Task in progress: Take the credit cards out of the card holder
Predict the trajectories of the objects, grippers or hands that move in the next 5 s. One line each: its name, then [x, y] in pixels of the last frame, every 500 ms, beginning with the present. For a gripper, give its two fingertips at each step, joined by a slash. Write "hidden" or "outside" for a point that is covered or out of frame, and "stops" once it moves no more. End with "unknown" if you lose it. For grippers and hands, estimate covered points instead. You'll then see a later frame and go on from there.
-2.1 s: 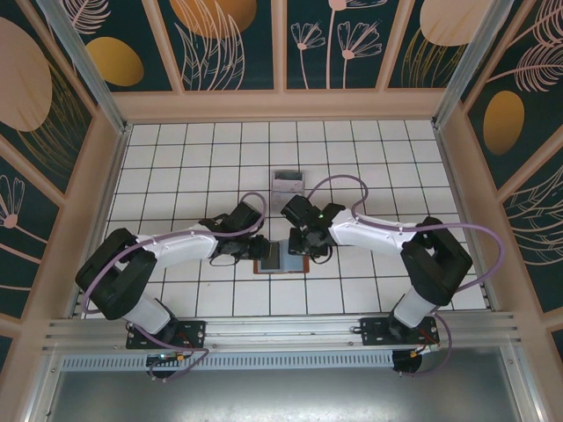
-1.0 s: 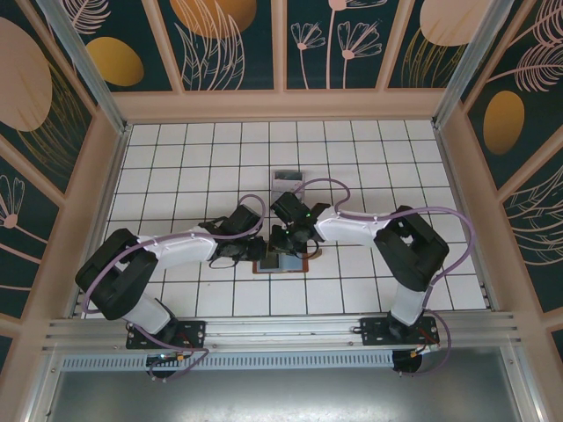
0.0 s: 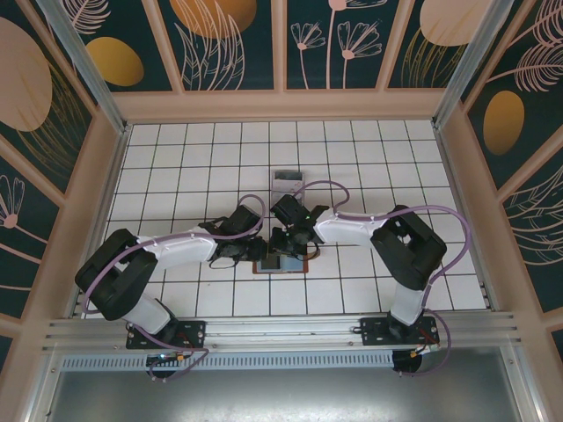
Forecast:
black credit card: [271, 256] [271, 256] [271, 256] [271, 256] [271, 256] [269, 255] [268, 255] [267, 255] [271, 255] [280, 251] [289, 240]
robot's right gripper: [272, 252]/[278, 253] [272, 251]/[278, 252] [273, 252]/[279, 252] [275, 254]/[280, 254] [275, 254]/[279, 255] [277, 254]/[278, 255] [276, 253]/[276, 253] [275, 254]/[275, 254] [279, 253]/[279, 253] [288, 253]/[288, 253] [297, 248]/[297, 249]

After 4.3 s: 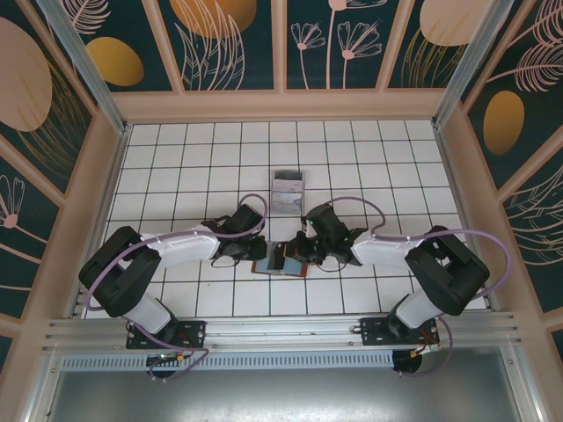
black credit card: [277, 256] [285, 245] [293, 234] [302, 225] [308, 222] [300, 200] [291, 179] stops
robot's left gripper: [262, 246]/[266, 246] [262, 247]/[266, 247] [257, 249]/[264, 249] [252, 245]/[263, 245] [247, 240]/[259, 240] stops
robot's right gripper: [284, 254]/[285, 254] [295, 253]/[295, 253] [298, 238]/[299, 238] [306, 222]/[306, 222] [302, 215]/[302, 215] [294, 181]/[294, 180] [290, 167]/[290, 167] [290, 171]/[290, 170] [288, 171]/[288, 171] [288, 172]/[288, 168] [283, 163]/[284, 159]

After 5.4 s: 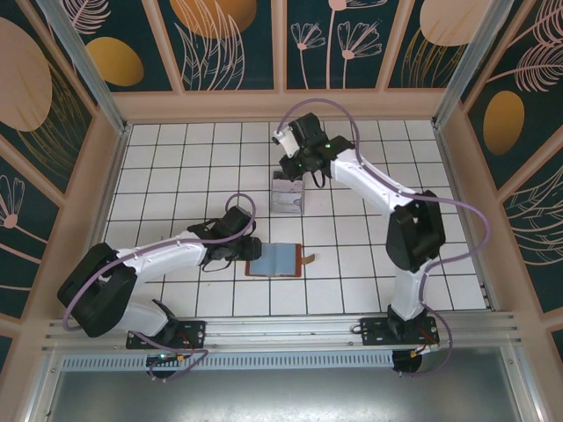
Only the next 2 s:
robot's left gripper: [247, 243]/[260, 243] [218, 226]/[246, 222] [160, 203]/[190, 193] [139, 192]/[169, 181] [147, 190]/[178, 183]
robot's right gripper: [284, 164]/[286, 163] [303, 217]/[330, 212] [358, 203]/[388, 201] [379, 191]/[409, 194] [377, 189]/[407, 190]

